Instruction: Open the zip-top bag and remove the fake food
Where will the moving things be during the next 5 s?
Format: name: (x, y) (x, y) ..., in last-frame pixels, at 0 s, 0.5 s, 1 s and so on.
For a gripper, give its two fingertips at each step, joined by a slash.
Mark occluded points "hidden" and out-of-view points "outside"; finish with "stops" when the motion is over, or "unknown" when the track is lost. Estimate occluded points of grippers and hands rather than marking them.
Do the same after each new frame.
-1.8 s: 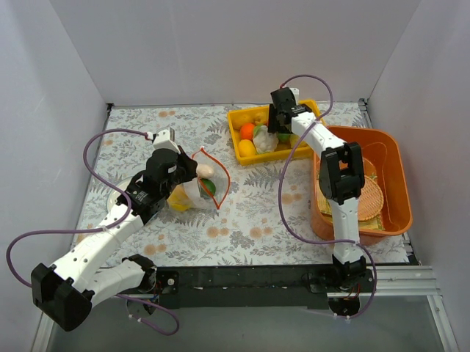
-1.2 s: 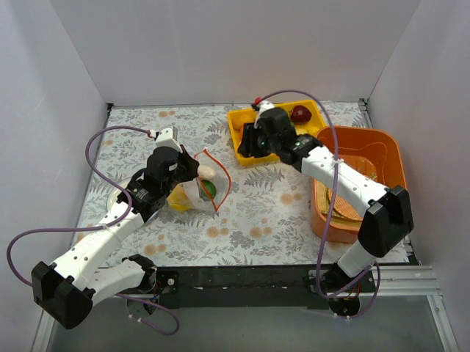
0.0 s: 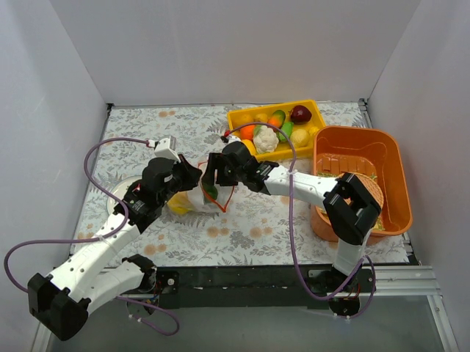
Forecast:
yellow-orange peach: hidden (187, 201) (192, 203) (194, 205) (195, 208) stops
red pepper: hidden hidden (186, 199) (186, 202) (186, 206) (186, 207) (186, 209) stops
yellow bananas: (179, 202) (181, 206) (183, 211) (184, 214) (184, 218) (184, 220) (183, 221) stops
robot's left gripper: (200, 171)/(201, 170) (204, 172)/(205, 172) (213, 179)/(214, 179) (215, 183)/(216, 183) (206, 178)/(208, 178) (202, 175)/(203, 175) (202, 179)/(203, 179) (208, 180)/(209, 180) (205, 178)/(206, 178) (196, 175)/(197, 175) (193, 175)/(194, 175)
robot's right gripper: (203, 179)/(217, 179) (202, 180)/(217, 181) (197, 170)/(211, 172) (193, 171)/(204, 171) (196, 181)/(204, 180) (198, 183)/(207, 181) (188, 178)/(200, 172) (189, 183)/(201, 179) (191, 184)/(198, 182) (199, 174)/(206, 172) (215, 168)/(224, 165)

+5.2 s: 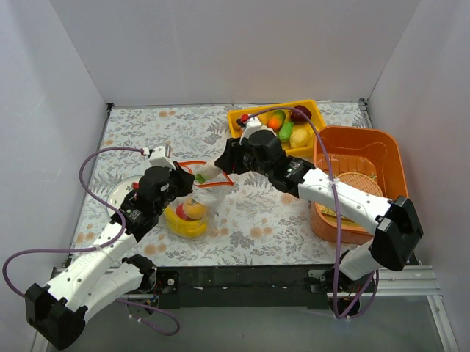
clear zip-top bag with orange seal: (198, 198) (198, 198) (198, 198) (198, 198) (198, 198) (198, 198) (198, 198) (201, 198) (206, 198) (210, 199) (210, 199)
white radish with green leaves: (210, 172) (231, 150) hidden hidden hidden hidden hidden hidden (284, 126) stops
red pepper: (184, 211) (184, 211) (184, 211) (184, 211) (184, 211) (184, 211) (184, 211) (186, 210) (190, 208) (195, 204) (195, 203)
yellow bananas: (183, 224) (183, 224) (183, 224) (183, 224) (183, 224) (183, 224) (183, 224) (184, 222) (187, 220) (190, 216) (191, 218)
robot's left gripper: (192, 175)/(194, 175) (192, 176)/(193, 175) (193, 175)/(194, 174) (195, 175)/(196, 175) (195, 175)/(196, 175) (196, 175)/(197, 175) (196, 175)/(197, 175) (199, 177)/(200, 177) (208, 177)/(209, 177) (205, 174)/(211, 173) (189, 194)/(190, 194)
robot's right gripper: (218, 161)/(228, 158) (249, 134)/(260, 132) (282, 99)/(295, 99) (281, 100)/(291, 97) (275, 108)/(285, 105) (278, 114)/(290, 111) (271, 124)/(291, 121) (263, 119)/(278, 118) (220, 177)/(228, 174) (213, 194)/(222, 191) (208, 196)/(219, 192)

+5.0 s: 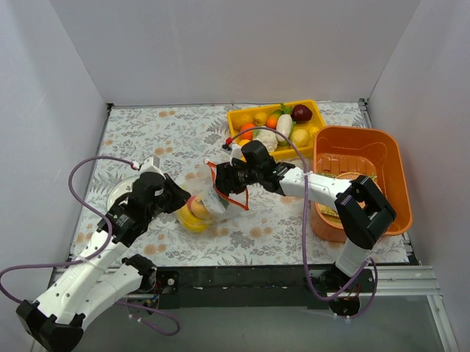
dark green lime: (220, 200) (218, 202) (217, 203) (217, 202) (216, 201) (216, 200) (218, 197) (219, 192) (217, 191) (225, 182) (245, 163)
red pepper: (195, 203) (195, 200) (194, 194) stops
robot's left gripper: (189, 194)/(190, 194) (193, 209)/(194, 209) (196, 210)/(197, 209) (189, 208)/(190, 207) (184, 207)/(185, 206) (186, 204)/(187, 203) (187, 202)/(188, 201) (190, 202)/(191, 201) (186, 208)/(187, 207) stops
robot's right gripper: (208, 196)/(219, 192) (202, 205)/(214, 198) (199, 211)/(211, 205) (204, 206)/(207, 205) (201, 204)/(207, 201) (203, 200)/(211, 197) (209, 196)/(220, 191) (207, 199)/(219, 193) (208, 194)/(221, 188) (217, 188)/(230, 182) (235, 173)/(250, 168)

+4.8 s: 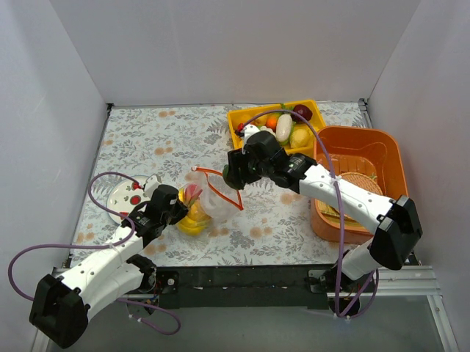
dark green lime: (232, 175) (265, 146) (291, 122) (300, 124) (302, 126) hidden (302, 126) stops
yellow-orange peach: (199, 210) (199, 210) (198, 210) (198, 210) (197, 210) (197, 211) (197, 211) (197, 210) (201, 207) (202, 206) (210, 197)
robot's right gripper: (228, 178)/(242, 172) (261, 138)/(278, 137) (290, 103)/(305, 106) (293, 121)/(310, 124) (290, 111)/(307, 114) (223, 158)/(229, 156) (206, 187)/(211, 184) (207, 195)/(215, 190) (198, 212)/(210, 205) (197, 211)/(209, 205) (204, 199)/(218, 192)

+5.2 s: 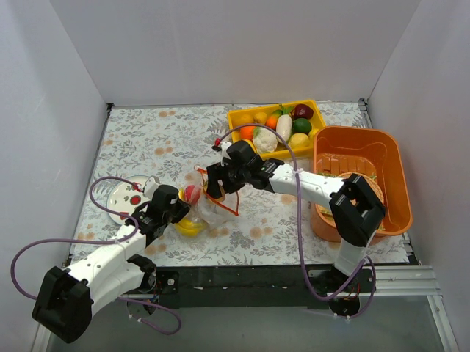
yellow-orange peach: (215, 191) (232, 180) (270, 128) (270, 118) (269, 118) (267, 118) hidden hidden (267, 117) stops
robot's left gripper: (187, 207)/(188, 205) (187, 206)/(188, 205) (185, 208)/(187, 206) (185, 208)/(186, 207) (186, 208)/(187, 207) (185, 206)/(187, 205) (176, 201)/(181, 197) (177, 198)/(180, 196) (180, 191)/(182, 189) (183, 195)/(184, 194) (186, 197)/(187, 196)
robot's right gripper: (207, 195)/(221, 189) (226, 182)/(242, 174) (262, 120)/(281, 117) (263, 115)/(280, 114) (260, 119)/(276, 118) (262, 119)/(281, 117) (263, 115)/(276, 114) (216, 183)/(220, 182) (209, 197)/(214, 196) (198, 195)/(210, 193) (194, 210)/(208, 206)

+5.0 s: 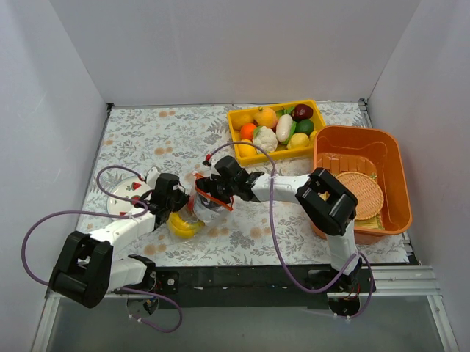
clear zip-top bag with orange seal: (200, 205) (198, 207) (199, 206) (198, 208) (197, 209) (196, 209) (196, 209) (196, 209) (196, 209) (202, 209) (205, 213)
red pepper: (196, 202) (200, 200) (206, 197) (219, 185) (260, 147) (296, 116) (298, 120) stops
robot's left gripper: (186, 197)/(187, 196) (188, 197)/(189, 196) (185, 198)/(186, 198) (183, 200)/(184, 199) (183, 200)/(184, 199) (182, 187)/(185, 185) (182, 184)/(186, 181) (175, 188)/(184, 180) (150, 209)/(158, 197) (160, 231)/(169, 217) (171, 219)/(175, 212)
robot's right gripper: (194, 209)/(208, 205) (192, 207)/(207, 204) (197, 203)/(210, 200) (211, 191)/(225, 186) (255, 137)/(272, 134) (290, 113)/(306, 112) (291, 116)/(309, 116) (290, 116)/(305, 117) (227, 157)/(233, 154) (201, 200)/(206, 197) (205, 229)/(212, 222)

